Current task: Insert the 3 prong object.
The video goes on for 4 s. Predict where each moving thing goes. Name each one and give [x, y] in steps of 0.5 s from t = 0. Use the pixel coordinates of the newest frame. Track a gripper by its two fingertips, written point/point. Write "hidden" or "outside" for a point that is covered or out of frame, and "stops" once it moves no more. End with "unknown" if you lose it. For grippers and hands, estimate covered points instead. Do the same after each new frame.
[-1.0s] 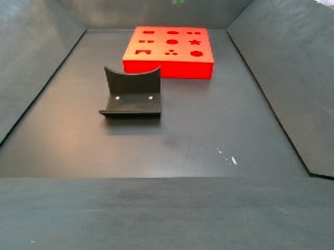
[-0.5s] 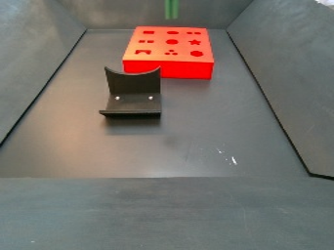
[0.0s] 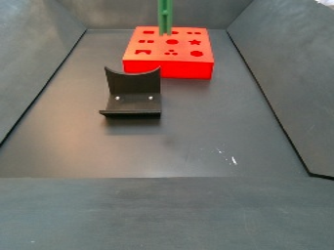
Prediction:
green three-prong peg: [165, 16] [165, 20] [170, 22] [171, 23] stops
gripper: outside outside outside outside outside [161, 1]/[183, 2] [161, 3]/[183, 4] [161, 7]/[183, 8] [161, 10]/[182, 11]

